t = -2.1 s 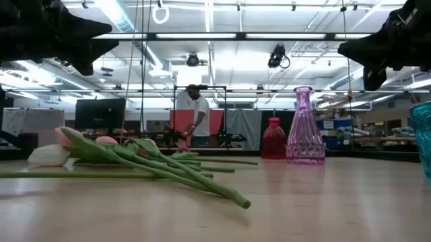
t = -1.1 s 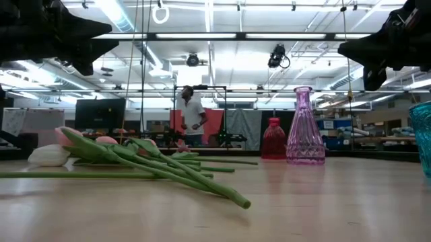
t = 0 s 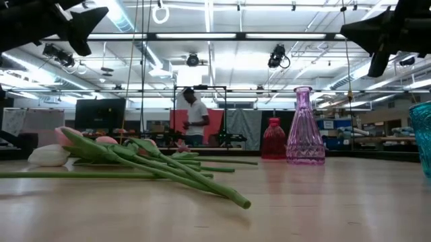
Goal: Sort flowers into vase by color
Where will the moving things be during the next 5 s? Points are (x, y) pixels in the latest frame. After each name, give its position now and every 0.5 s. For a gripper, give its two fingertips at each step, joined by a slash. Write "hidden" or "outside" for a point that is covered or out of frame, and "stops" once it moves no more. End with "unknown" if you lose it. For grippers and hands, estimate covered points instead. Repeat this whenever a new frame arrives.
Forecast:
white tulip: (183, 155) (183, 155) (183, 155) (183, 155) (183, 155) (183, 155) (183, 155) (186, 138) (191, 96) (197, 54) (207, 25)
pink tulip: (186, 169) (186, 169) (186, 169) (186, 169) (186, 169) (186, 169) (186, 169) (183, 166) (176, 160) (170, 154) (169, 154)
pink tulip: (129, 159) (129, 159) (129, 159) (129, 159) (129, 159) (129, 159) (129, 159) (125, 159) (113, 158) (101, 157) (95, 158)
white tulip: (102, 157) (102, 157) (102, 157) (102, 157) (102, 157) (102, 157) (102, 157) (113, 156) (141, 155) (169, 154) (190, 154)
pink tulip: (138, 153) (138, 153) (138, 153) (138, 153) (138, 153) (138, 153) (138, 153) (140, 153) (146, 154) (152, 155) (155, 156)
robot's left gripper: (110, 9)/outside (109, 8)/outside (107, 2)/outside (125, 34)/(117, 14) (120, 35)/(108, 13) (120, 43)/(108, 24) (119, 44)/(107, 26) (119, 43)/(107, 24) (120, 38)/(107, 20) (122, 30)/(110, 10) (143, 40)/(139, 23)
robot's right gripper: (340, 30)/(339, 33) (339, 41)/(339, 43) (329, 35)/(330, 37) (271, 35)/(272, 37) (209, 39)/(213, 45) (188, 108)/(194, 115) (201, 152)/(204, 150) (216, 166)/(216, 165) (224, 143)/(224, 143) (235, 50)/(235, 50) (237, 45)/(237, 45)

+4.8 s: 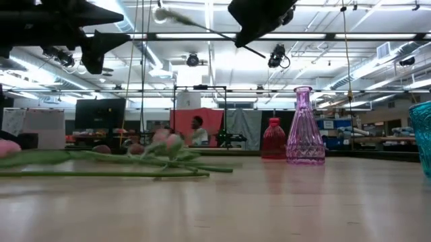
white tulip: (201, 28) (217, 20) (230, 13) (231, 14) (227, 17) (229, 28) (239, 41) (244, 40) (265, 34) (297, 26) (300, 30)
pink tulip: (166, 151) (173, 158) (178, 164) stops
white tulip: (185, 154) (196, 154) (205, 154) stops
robot's left gripper: (132, 38)/(125, 19) (168, 34)/(165, 16) (213, 24)/(212, 5) (230, 9)/outside (228, 9)/(228, 8) (230, 34)/(230, 34) (244, 46)/(244, 46) (244, 46)/(244, 45) (241, 51)/(239, 41) (222, 65)/(219, 55) (190, 46)/(185, 36)
robot's right gripper: (238, 44)/(238, 44) (243, 40)/(243, 40) (241, 26)/(241, 27) (233, 30)/(233, 31) (233, 36)/(234, 37) (244, 23)/(248, 34) (233, 25)/(237, 35) (235, 30)/(236, 30) (262, 23)/(262, 23) (291, 11)/(291, 12) (294, 11)/(294, 11)

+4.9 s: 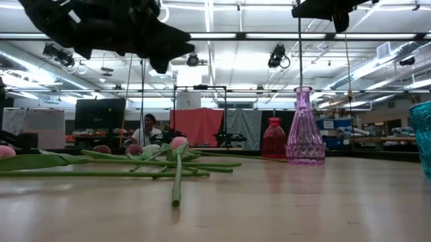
white tulip: (300, 28) (301, 37) (301, 54) (307, 64) (307, 69) stops
pink tulip: (178, 164) (178, 164) (178, 164) (178, 164) (178, 164) (178, 164) (178, 164) (181, 162) (199, 137) (226, 98) (230, 89)
robot's left gripper: (194, 47)/(190, 38) (187, 49)/(182, 39) (185, 57)/(180, 47) (178, 94)/(170, 87) (182, 122)/(169, 121) (188, 138)/(173, 145) (187, 134)/(172, 143) (184, 155)/(170, 162) (171, 148)/(170, 149) (169, 113)/(167, 114) (176, 104)/(175, 106)
robot's right gripper: (293, 14)/(293, 14) (293, 18)/(293, 18) (291, 41)/(292, 45) (318, 45)/(319, 54) (349, 54)/(350, 64) (347, 56)/(348, 65) (334, 44)/(334, 56) (330, 19)/(327, 36) (324, 26)/(324, 43) (307, 51)/(308, 66) (297, 62)/(299, 77)

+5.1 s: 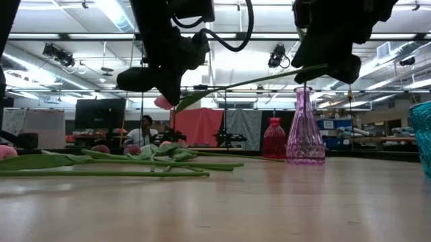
pink tulip: (230, 88) (229, 92) (264, 73) hidden hidden hidden hidden hidden hidden (243, 28) (244, 27)
robot's left gripper: (176, 104)/(175, 105) (180, 105)/(174, 109) (193, 82)/(183, 82) (217, 39)/(216, 31) outside outside outside (232, 2)/(232, 2) (238, 14)/(238, 14) (244, 6)/(244, 5) (242, 17)/(240, 10)
robot's right gripper: (296, 67)/(298, 81) (300, 84)/(300, 85) (294, 90)/(294, 90) (259, 29)/(260, 30) outside outside outside/(256, 1) outside outside outside outside

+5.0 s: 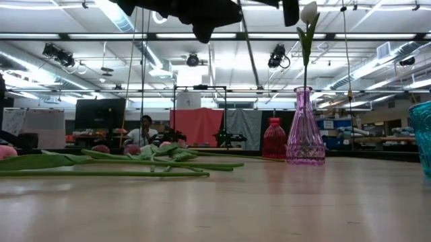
pink tulip: (244, 27) (302, 3) (327, 3) (291, 10) (273, 17) (268, 47) (273, 56) (275, 61) (278, 73) (289, 81) (292, 83)
robot's left gripper: (241, 18)/(239, 11) (213, 21)/(207, 11) (200, 36)/(195, 25) (202, 35)/(197, 24) (203, 39)/(199, 29) (184, 35)/(182, 27) (171, 49)/(170, 44) (170, 63)/(169, 58) (166, 74)/(166, 69) (180, 91)/(180, 87) (195, 117)/(195, 116)
robot's right gripper: outside outside outside outside (269, 17)/(269, 17) (264, 52)/(264, 52) (271, 59)/(271, 59) (272, 65)/(272, 65) (266, 87)/(268, 90) (287, 84)/(290, 88) (321, 94)/(325, 98)

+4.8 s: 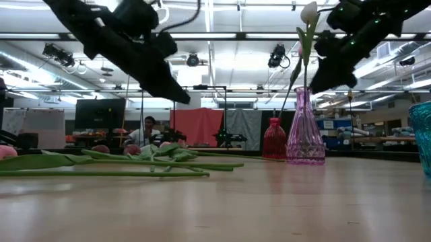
white tulip: (204, 154) (204, 154) (204, 154) (204, 154) (201, 155) (168, 114) (180, 69) (183, 37) (167, 19) (193, 41) (185, 51)
pink tulip: (160, 155) (160, 155) (160, 155) (160, 155) (158, 156) (139, 130) (141, 103) (151, 86) (163, 61) (169, 95) (166, 97)
robot's left gripper: (190, 103)/(190, 101) (201, 136)/(200, 139) (199, 146)/(199, 149) (203, 144)/(203, 148) (202, 159)/(201, 161) (178, 118)/(178, 118) (183, 70)/(182, 71) (198, 46)/(197, 46) outside (191, 49)/(190, 50) (179, 55)/(179, 56)
robot's right gripper: (307, 90)/(311, 93) (335, 94)/(340, 98) (328, 74)/(332, 80) (330, 33)/(330, 45) outside outside outside outside outside outside (244, 13)/(248, 19)

